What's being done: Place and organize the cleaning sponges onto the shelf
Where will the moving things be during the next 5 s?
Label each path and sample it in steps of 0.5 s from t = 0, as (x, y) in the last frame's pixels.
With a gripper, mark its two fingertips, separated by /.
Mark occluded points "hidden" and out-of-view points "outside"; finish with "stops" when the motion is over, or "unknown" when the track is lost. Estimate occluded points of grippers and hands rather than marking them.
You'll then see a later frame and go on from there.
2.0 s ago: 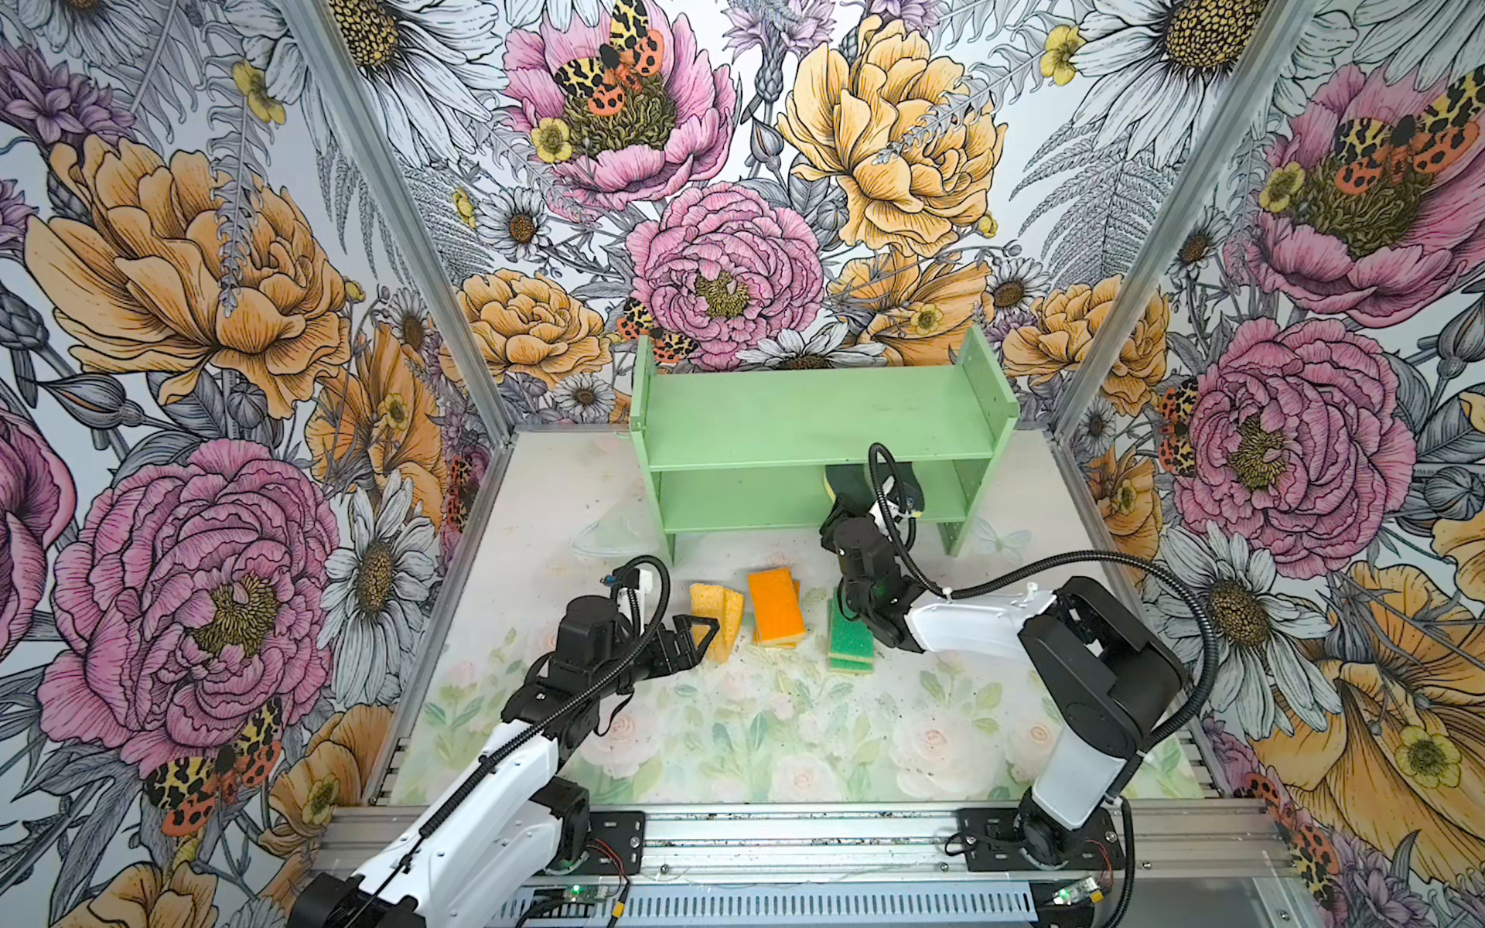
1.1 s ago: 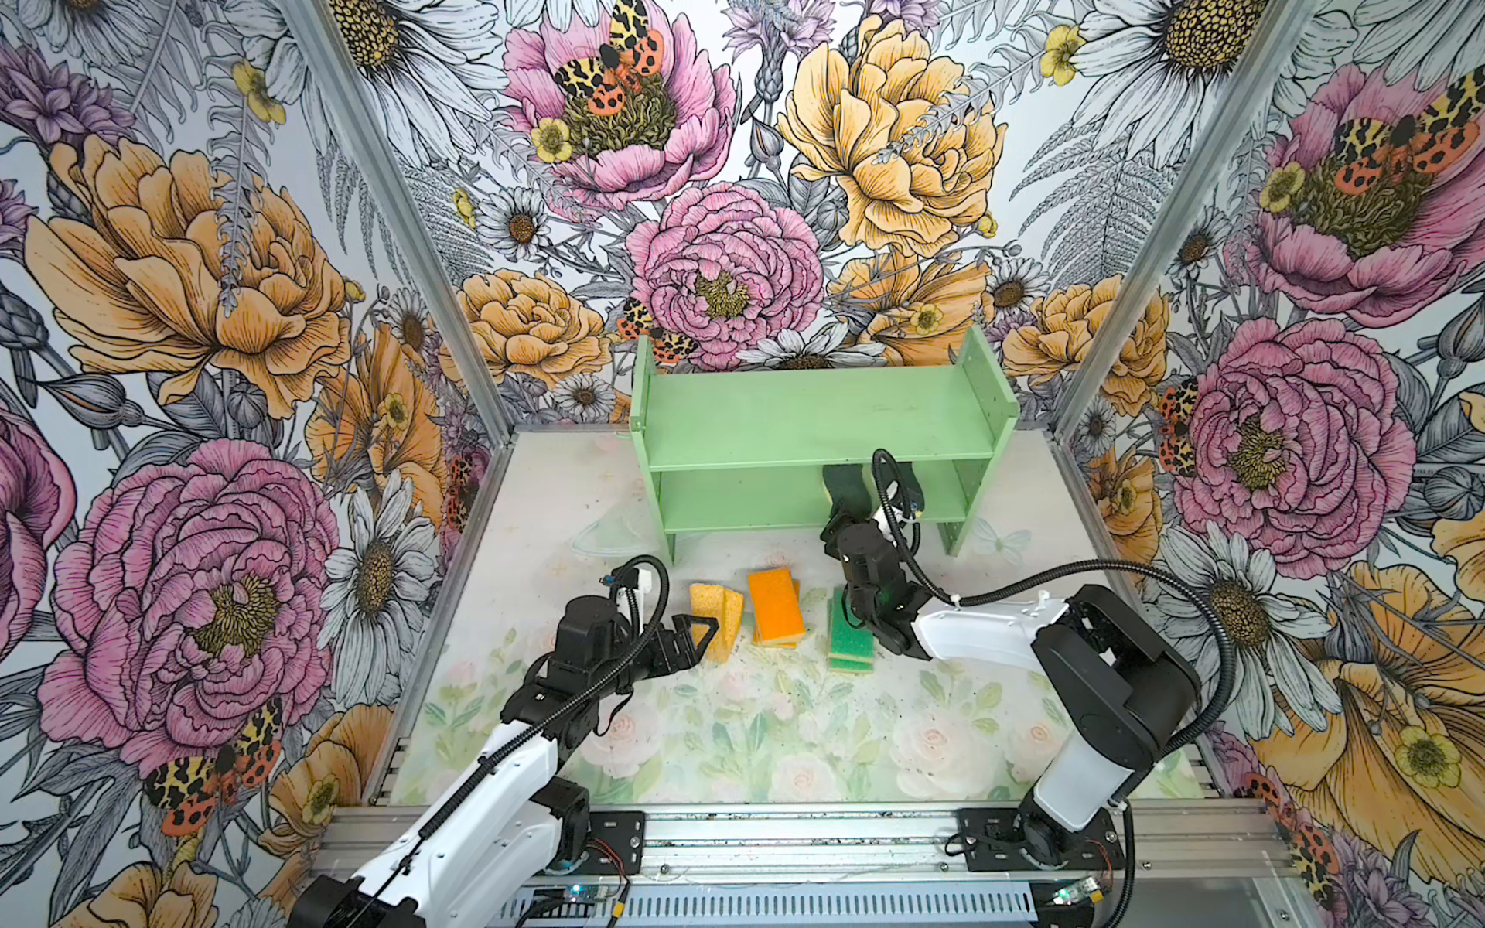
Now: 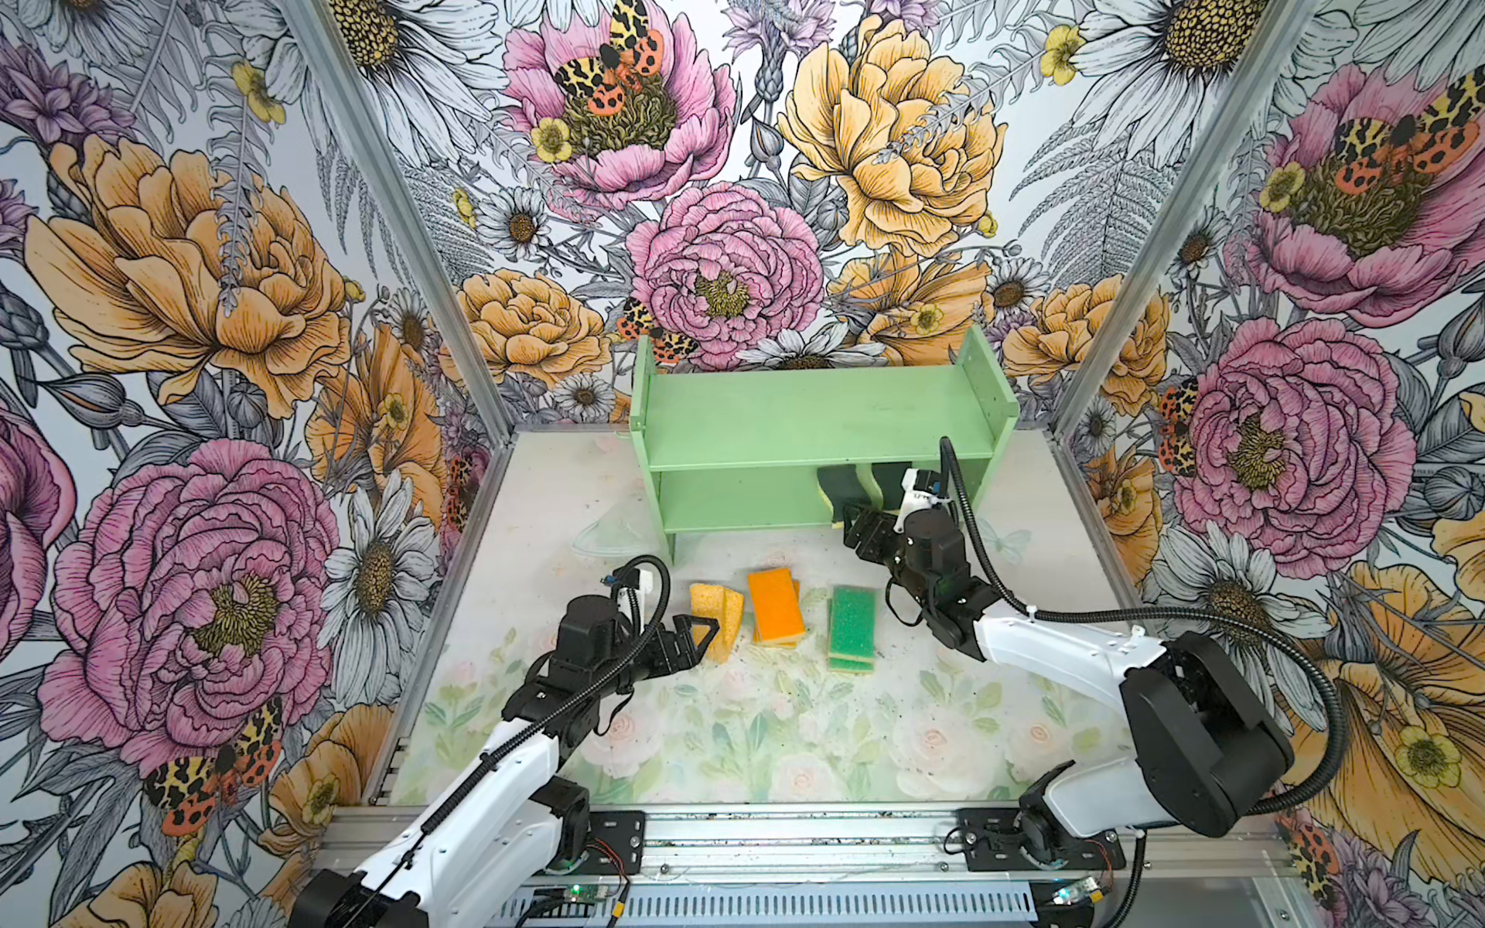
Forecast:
robot's right gripper: (844, 506)/(879, 518) (826, 520)/(857, 528) (821, 518)/(850, 525) (819, 514)/(847, 520) (812, 531)/(843, 534) (830, 558)/(863, 558) (874, 592)/(913, 593) (875, 601)/(914, 602) stops

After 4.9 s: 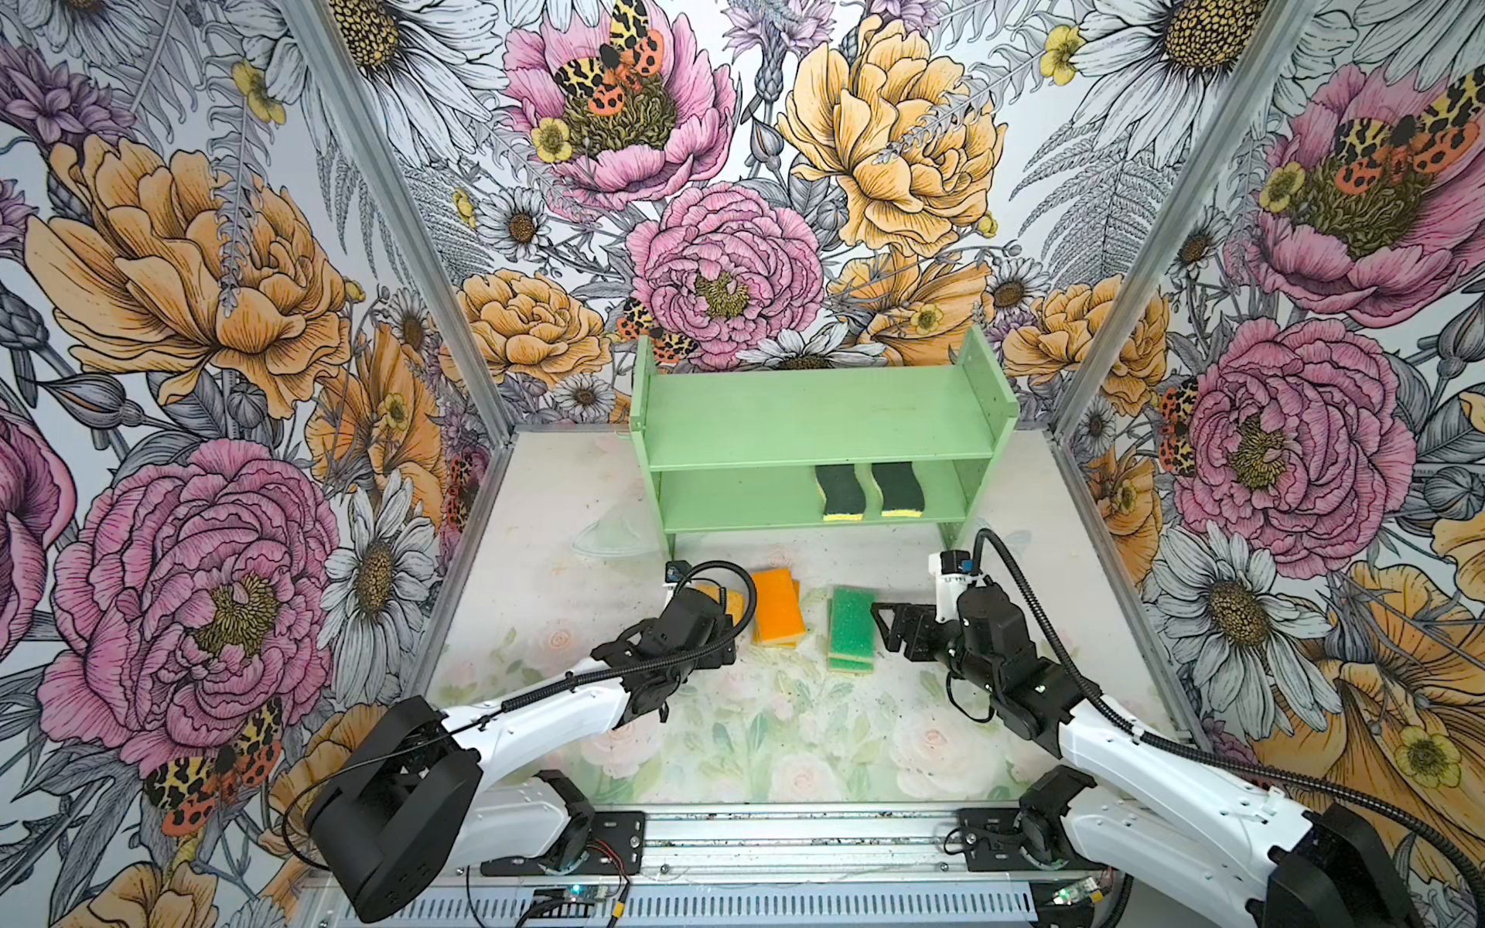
yellow sponge: (708, 615) (715, 617) (716, 615) (710, 606) (703, 601) (722, 557) (741, 536) (761, 516) (773, 505) stops
robot's left gripper: (675, 628)/(729, 625) (685, 636)/(727, 636) (690, 635)/(723, 636) (691, 619)/(721, 618) (688, 612)/(718, 612) (707, 581)/(737, 583) (735, 558)/(763, 561) (752, 538)/(780, 541) (758, 528)/(787, 530) (762, 522)/(791, 523) (768, 520)/(797, 520)

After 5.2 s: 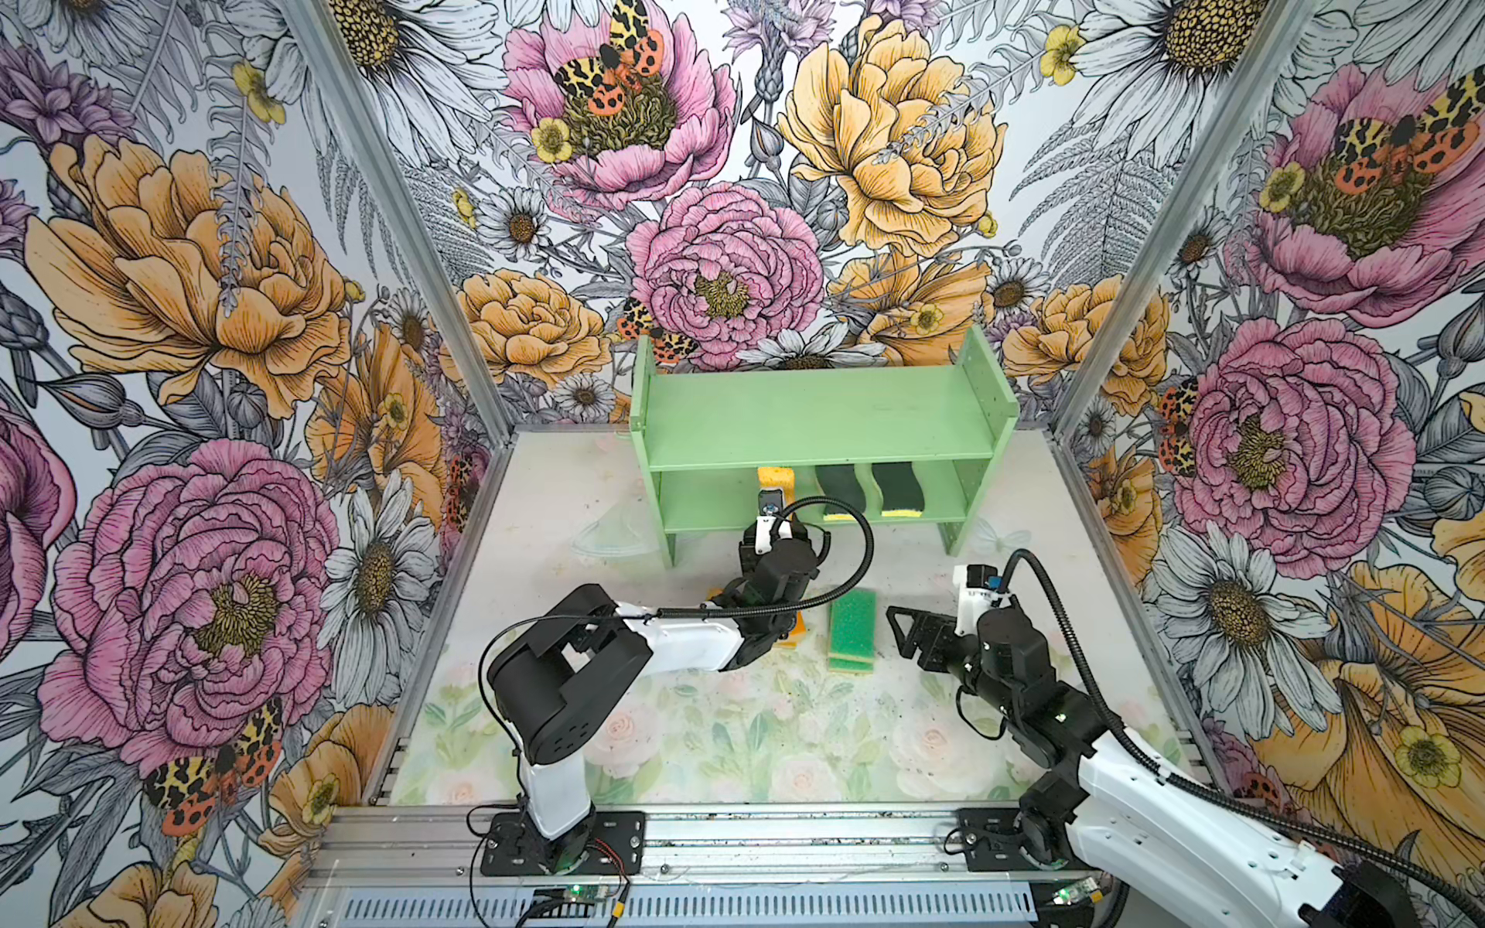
robot's left gripper: (766, 517)/(795, 516) (771, 511)/(800, 511) (770, 513)/(800, 513) (769, 510)/(800, 510) (766, 510)/(800, 509) (762, 510)/(805, 508) (758, 514)/(809, 511) (755, 522)/(813, 521) (751, 534)/(811, 535) (747, 530)/(810, 530) (700, 545)/(765, 549)

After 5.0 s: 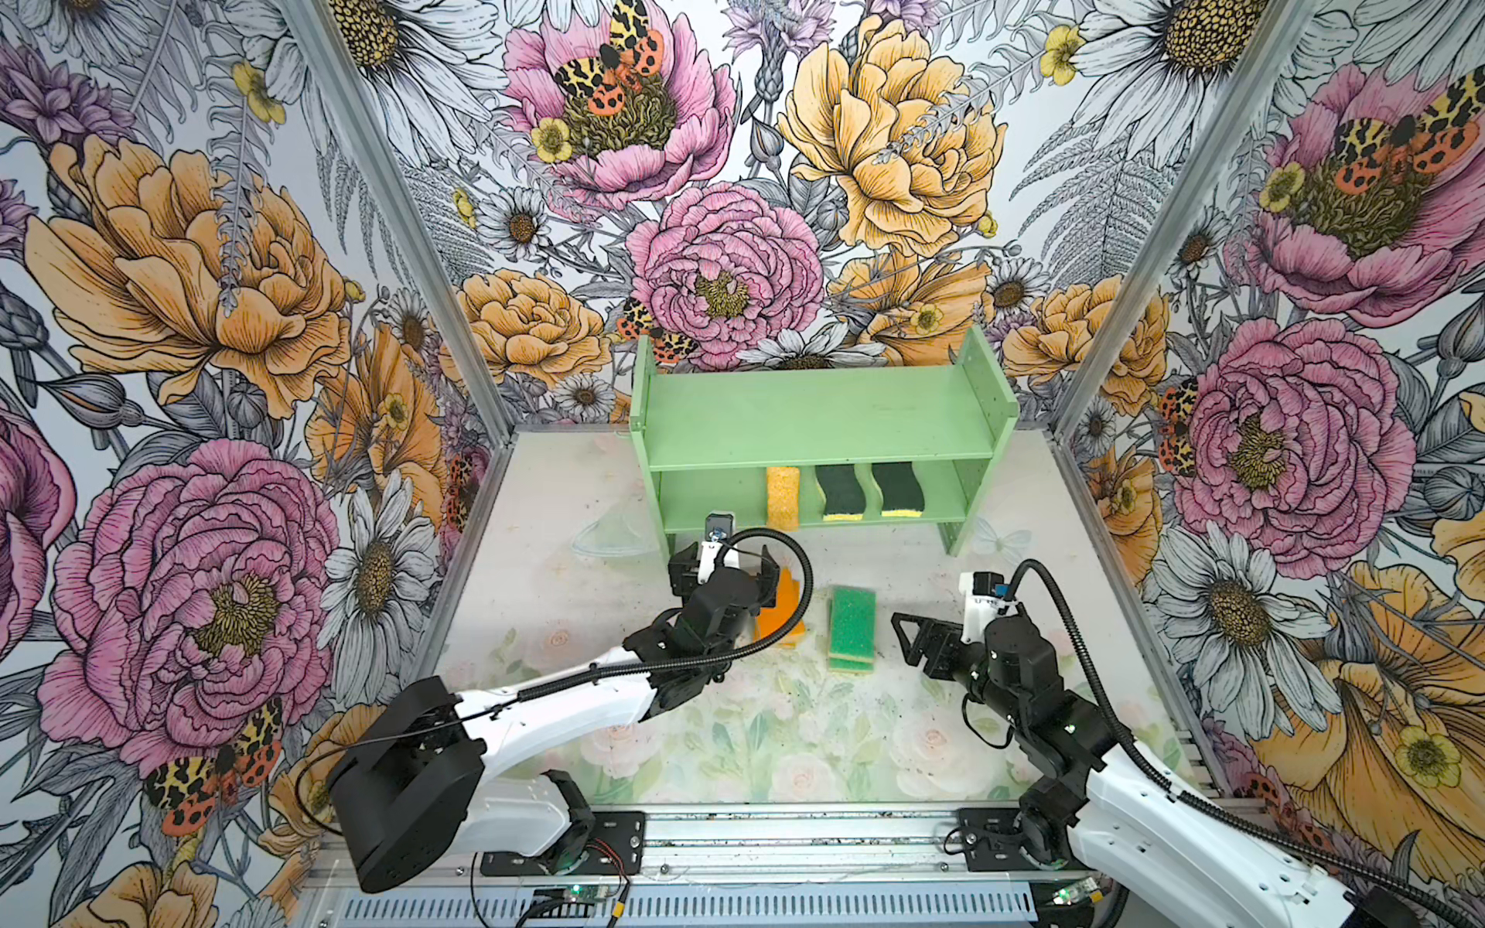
robot's left gripper: (699, 545)/(764, 550) (673, 607)/(734, 615) (663, 631)/(722, 631) (674, 627)/(732, 628) (719, 582)/(770, 603) (766, 567)/(804, 610) (782, 541)/(819, 586) (785, 531)/(823, 573) (787, 525)/(826, 564) (784, 518)/(824, 554) (782, 518)/(822, 552)

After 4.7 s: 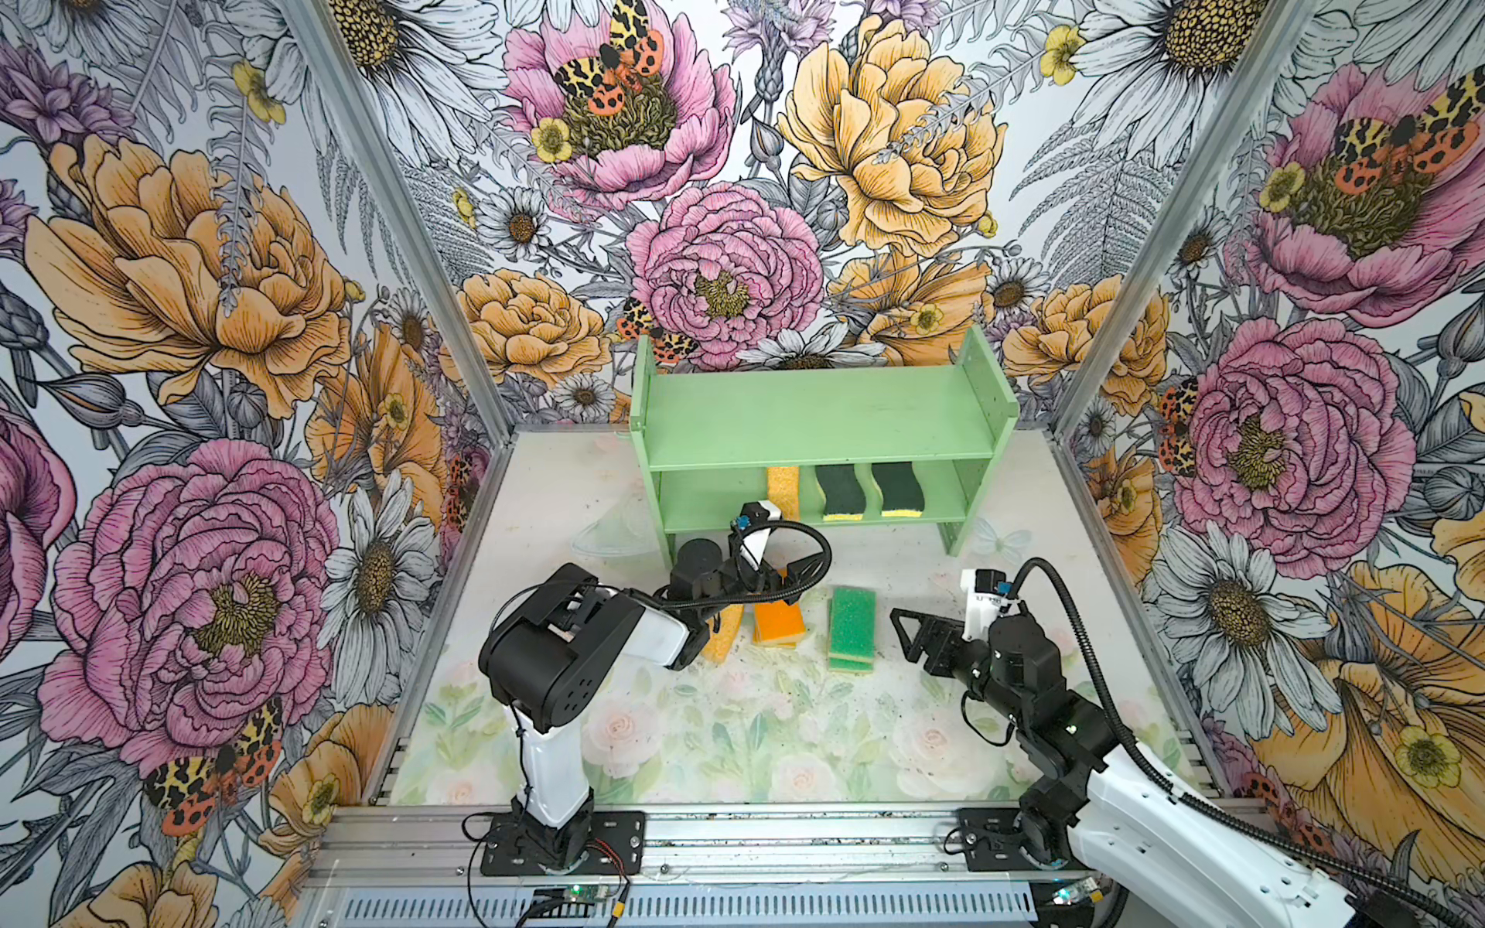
robot's left gripper: (783, 521)/(823, 555) (779, 523)/(819, 556) (771, 552)/(813, 587) (723, 592)/(776, 616) (672, 629)/(729, 636) (676, 639)/(731, 646) (686, 640)/(741, 650) (682, 640)/(737, 649) (688, 641)/(730, 647) (691, 642)/(725, 645) (686, 617)/(720, 616)

